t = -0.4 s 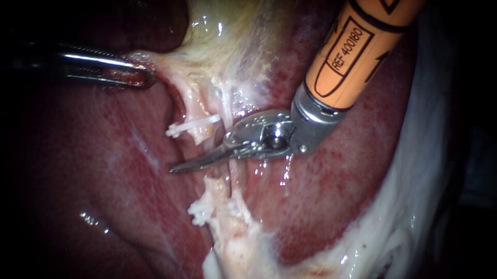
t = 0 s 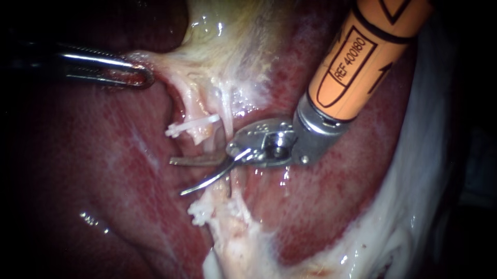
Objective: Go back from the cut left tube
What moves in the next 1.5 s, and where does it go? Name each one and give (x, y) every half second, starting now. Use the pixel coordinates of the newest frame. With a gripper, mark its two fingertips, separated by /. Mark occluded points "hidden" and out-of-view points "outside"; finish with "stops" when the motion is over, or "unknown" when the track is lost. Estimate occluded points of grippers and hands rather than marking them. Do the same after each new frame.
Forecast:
left gripper: (151, 74)/(150, 82) (151, 74)/(150, 82) (151, 76)/(150, 83) (162, 86)/(159, 94)
right gripper: (170, 161)/(181, 194) (190, 165)/(200, 201) (275, 142)/(277, 186) (311, 133)/(311, 181)

